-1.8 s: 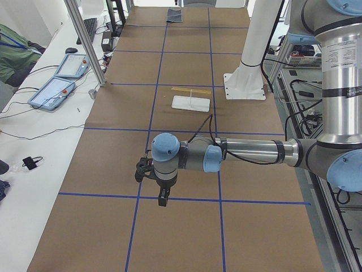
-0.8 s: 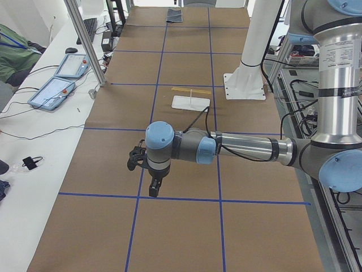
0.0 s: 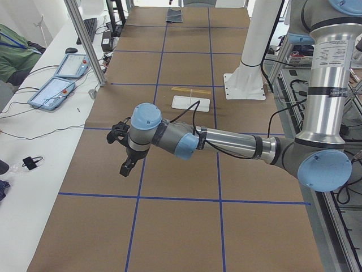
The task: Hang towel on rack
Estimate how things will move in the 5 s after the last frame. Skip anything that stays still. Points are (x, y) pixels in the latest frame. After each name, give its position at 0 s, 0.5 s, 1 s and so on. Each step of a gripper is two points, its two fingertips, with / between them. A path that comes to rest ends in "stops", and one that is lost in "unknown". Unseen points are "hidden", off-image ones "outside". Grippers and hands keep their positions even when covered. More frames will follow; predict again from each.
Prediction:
grey and blue towel: (174, 15) (174, 15) (174, 15) (174, 15) (174, 15) (173, 15) (168, 16) (163, 16) (159, 22) (154, 28) (155, 38)
left gripper: (123, 176)/(124, 173) (122, 176)/(124, 173) (121, 176)/(123, 173) (121, 176)/(123, 173) (121, 176)/(123, 173) (120, 174)/(123, 172) (120, 170)/(122, 167) (120, 165)/(122, 162) (122, 146)/(124, 143) (124, 123)/(126, 121) (132, 104)/(133, 102)
right gripper: outside outside (171, 20)/(172, 19) (170, 20)/(172, 20) (170, 21)/(171, 21) (168, 19)/(169, 19) (163, 14)/(164, 14) (158, 8)/(159, 8) (155, 9)/(156, 9) (153, 13)/(154, 13) (155, 21)/(156, 21)

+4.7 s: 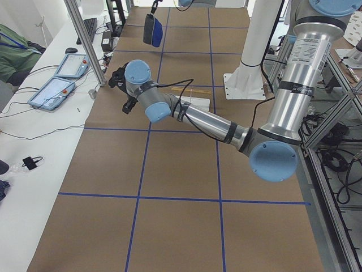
grey and blue towel: (153, 31) (157, 42) (161, 53) (166, 64) (170, 68) stops
left gripper: (125, 113)/(127, 111) (137, 97)/(138, 95) (148, 81)/(150, 79) (160, 65)/(161, 63) (166, 62)/(167, 60) (170, 61)/(171, 58) (172, 60)/(173, 58) (173, 60)/(174, 57) stops
right gripper: (152, 14)/(153, 14) (157, 25)/(158, 25) (163, 36)/(164, 36) (168, 47)/(169, 47) (174, 51)/(175, 51) (177, 54)/(178, 54) stops

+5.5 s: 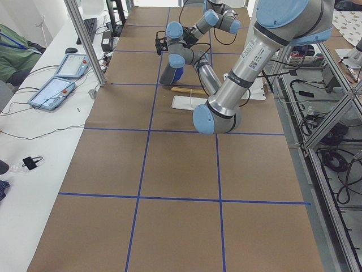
grey and blue towel: (171, 70) (171, 70) (171, 71) (172, 70) (173, 68) (174, 71) (175, 73) (178, 75) (179, 76) hidden hidden
left gripper: (176, 58)/(178, 56) (176, 58)/(178, 56) (176, 58)/(178, 56) (176, 58)/(178, 57) (176, 58)/(178, 57) (176, 58)/(178, 57) (177, 59)/(178, 58) (178, 61)/(180, 60) (178, 65)/(179, 64) (174, 78)/(175, 77) (169, 90)/(170, 88)
right gripper: (177, 54)/(178, 54) (177, 54)/(178, 54) (177, 54)/(178, 54) (176, 54)/(178, 53) (175, 52)/(178, 50) (173, 46)/(175, 44) (166, 39)/(168, 36) (157, 31)/(159, 29) (150, 23)/(151, 21) (147, 15)/(149, 14) (145, 9)/(147, 8)

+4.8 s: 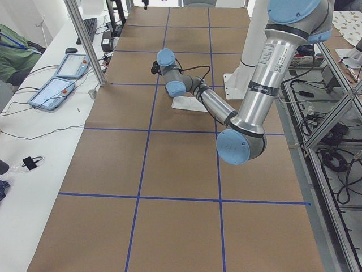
left gripper: (170, 87)/(171, 86) (166, 97)/(167, 94) (162, 104)/(163, 100) (159, 107)/(158, 102) (137, 127)/(135, 122) (126, 160)/(123, 154) (125, 183)/(122, 177) (131, 192)/(130, 187) (137, 201)/(139, 196) (140, 203)/(141, 198) (141, 203)/(143, 198)
right gripper: (145, 10)/(147, 8) (146, 7)/(148, 6) (148, 5)/(150, 4) (151, 3)/(152, 2) (161, 4)/(162, 4) (164, 5)/(166, 4) (166, 5)/(167, 4) outside outside outside outside

